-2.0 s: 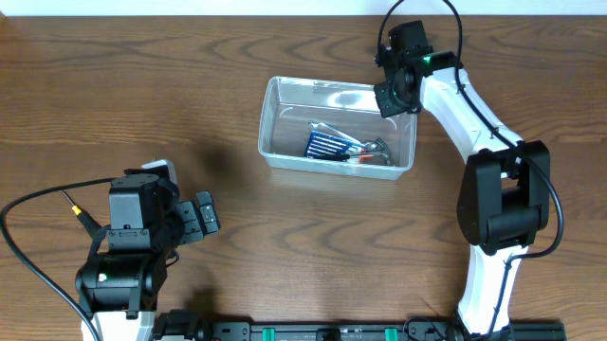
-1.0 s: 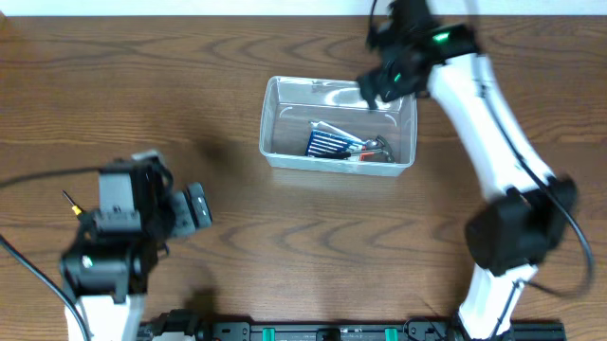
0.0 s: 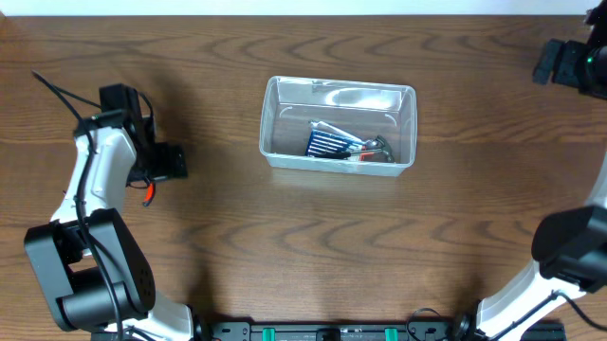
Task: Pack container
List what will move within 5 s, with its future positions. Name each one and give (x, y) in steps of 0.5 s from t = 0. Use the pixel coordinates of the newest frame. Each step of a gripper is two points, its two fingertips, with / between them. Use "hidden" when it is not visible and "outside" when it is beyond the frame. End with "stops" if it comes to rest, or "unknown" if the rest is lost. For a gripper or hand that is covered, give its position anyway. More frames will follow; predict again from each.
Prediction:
red-handled pliers: (145, 187) (145, 187) (145, 187) (146, 187) (148, 186) (150, 186) (152, 185) (154, 185) (160, 158) hidden hidden
left gripper: (125, 168)/(182, 163) (127, 171)/(183, 166) (129, 175)/(185, 168) (132, 178)/(185, 171) (139, 178)/(179, 171) (146, 178)/(172, 172) (150, 178)/(169, 172) (152, 178)/(169, 172) (159, 150)/(177, 144) (279, 114)/(292, 121) (305, 136)/(317, 144)
right gripper: (537, 64)/(598, 80) (534, 68)/(595, 83) (531, 73)/(592, 86) (529, 76)/(590, 89) stops

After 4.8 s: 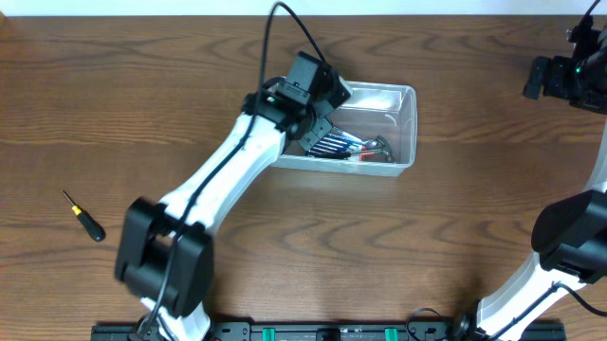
left gripper: (305, 131)/(318, 139) (303, 143)/(316, 152) (261, 106)/(297, 121) (185, 149)/(223, 149) (110, 192)/(149, 177) (67, 220)/(107, 195) (74, 225)/(114, 199) (78, 227)/(117, 200) (78, 224)/(113, 199) (81, 221)/(103, 205) (85, 218)/(97, 209)

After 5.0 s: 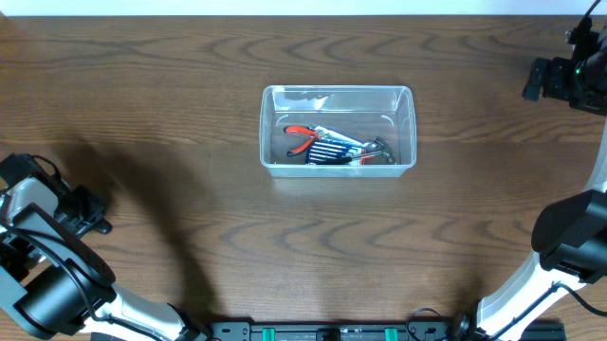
black and yellow screwdriver: (90, 215) (90, 216) (126, 189) hidden hidden (317, 131) (320, 124) stops
left gripper: (85, 218)/(97, 209) (85, 218)/(97, 209) (120, 190)/(131, 182) (241, 120)/(253, 125) (280, 116)/(290, 125) (299, 128)/(306, 139) (279, 113)/(302, 132) (182, 109)/(235, 117) (137, 142)/(205, 140) (157, 191)/(224, 190) (157, 192)/(223, 192)
right gripper: (526, 81)/(587, 94) (526, 81)/(587, 94) (526, 80)/(587, 93) (526, 80)/(587, 93) (526, 80)/(587, 93) (526, 80)/(587, 93) (512, 72)/(574, 79) (466, 59)/(531, 55) (447, 92)/(512, 84) (456, 157)/(522, 152) (448, 197)/(515, 194)

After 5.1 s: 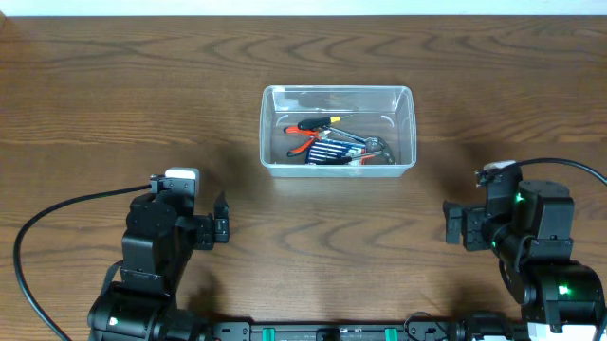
left gripper: (156, 192)/(223, 192) (156, 192)/(223, 192) (156, 192)/(223, 192) (156, 192)/(223, 192) (156, 192)/(223, 192) (156, 192)/(223, 192) (151, 206)/(216, 206) (149, 209)/(212, 211) (166, 185)/(225, 189) (177, 187)/(233, 194) (182, 187)/(237, 195)
right gripper: (447, 205)/(513, 203) (447, 215)/(513, 210) (446, 211)/(509, 202) (443, 190)/(502, 184) (446, 190)/(502, 190) stops

